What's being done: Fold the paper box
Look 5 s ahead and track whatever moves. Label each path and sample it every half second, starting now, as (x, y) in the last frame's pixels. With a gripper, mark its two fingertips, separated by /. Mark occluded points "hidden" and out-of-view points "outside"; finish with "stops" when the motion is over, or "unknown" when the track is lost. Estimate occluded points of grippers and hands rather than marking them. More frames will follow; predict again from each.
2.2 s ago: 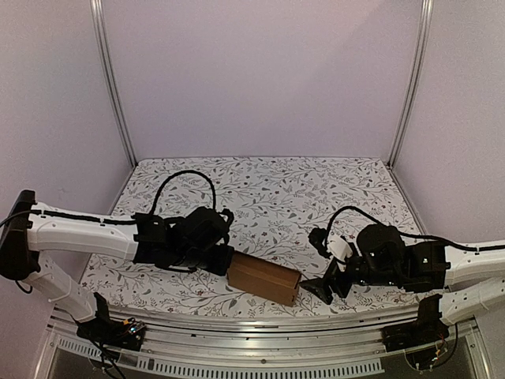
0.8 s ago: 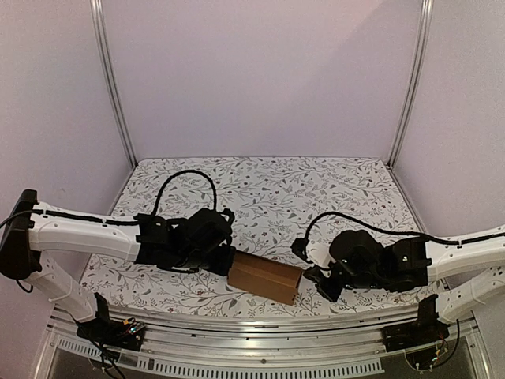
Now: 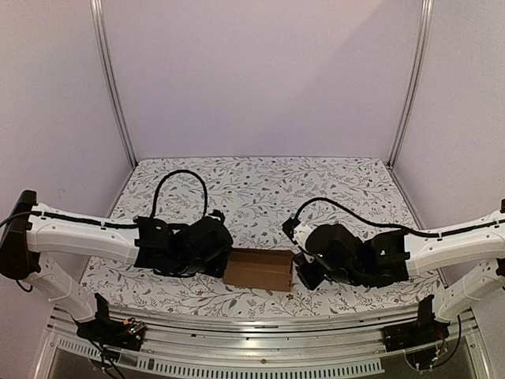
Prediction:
robot's right gripper: (293, 260)/(293, 260) (288, 254)/(288, 254) (284, 253)/(284, 253) (282, 251)/(282, 251) (281, 251)/(281, 251) (282, 254)/(282, 254) (282, 256)/(282, 256) (277, 261)/(283, 259) (278, 268)/(293, 259) (274, 235)/(280, 231) (254, 246)/(254, 246)

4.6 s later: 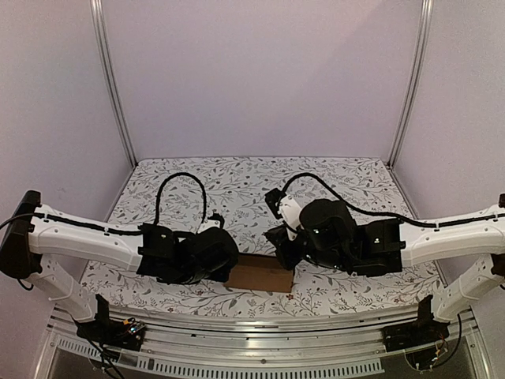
brown paper box: (259, 272) (257, 269) (255, 266) (254, 265) (255, 265) (257, 264) (258, 264) (259, 264) (259, 264) (258, 263) (255, 262)
robot's left gripper: (222, 260)/(222, 260) (222, 260)/(223, 260) (215, 265)/(230, 267) (214, 261)/(228, 265) (226, 240)/(226, 240) (229, 249)/(229, 249) (228, 249)/(228, 249) (228, 249)/(228, 249) (228, 249)/(228, 249) (228, 249)/(228, 249) (219, 240)/(226, 240)
robot's right gripper: (267, 235)/(268, 234) (253, 250)/(253, 250) (251, 257)/(251, 257) (250, 258)/(250, 258) (250, 257)/(250, 257) (253, 258)/(253, 258) (275, 232)/(275, 232) (293, 256)/(293, 256) (295, 242)/(295, 242) (289, 257)/(289, 257) (288, 248)/(289, 247)

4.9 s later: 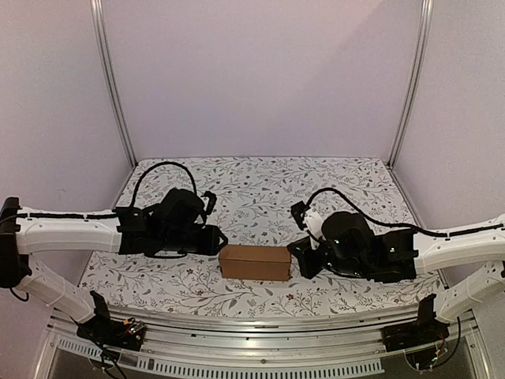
brown paper box: (255, 262) (255, 262) (251, 258) (248, 253) (249, 251) (249, 249) (250, 247) (255, 249) (260, 252) (256, 253) (250, 253)
robot's left gripper: (219, 240)/(226, 240) (221, 219)/(231, 220) (226, 241)/(235, 242) (223, 251)/(231, 252) (223, 250)/(231, 250) (234, 247)/(239, 247) (237, 244)/(242, 244) (244, 247)/(248, 247) (230, 240)/(236, 240) (222, 241)/(229, 242) (212, 239)/(220, 240)
robot's right gripper: (288, 248)/(289, 247) (275, 274)/(275, 274) (276, 261)/(276, 261) (262, 237)/(262, 237) (272, 250)/(272, 250) (262, 257)/(262, 257) (255, 252)/(255, 252) (270, 248)/(270, 248) (290, 249)/(290, 249) (280, 246)/(280, 246) (267, 241)/(268, 241)

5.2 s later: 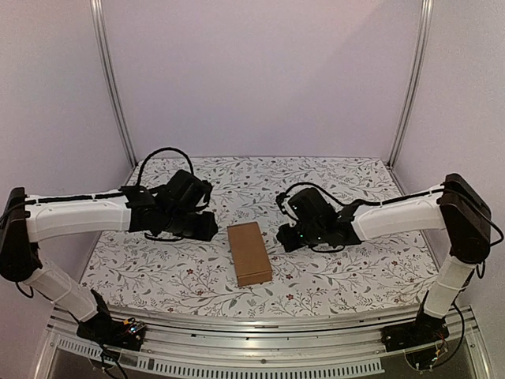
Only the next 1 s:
robot's left gripper: (207, 229)/(216, 229) (171, 178)/(203, 180) (130, 161)/(162, 158)
robot's right gripper: (278, 237)/(283, 235) (313, 189)/(346, 176) (382, 163)/(410, 169)

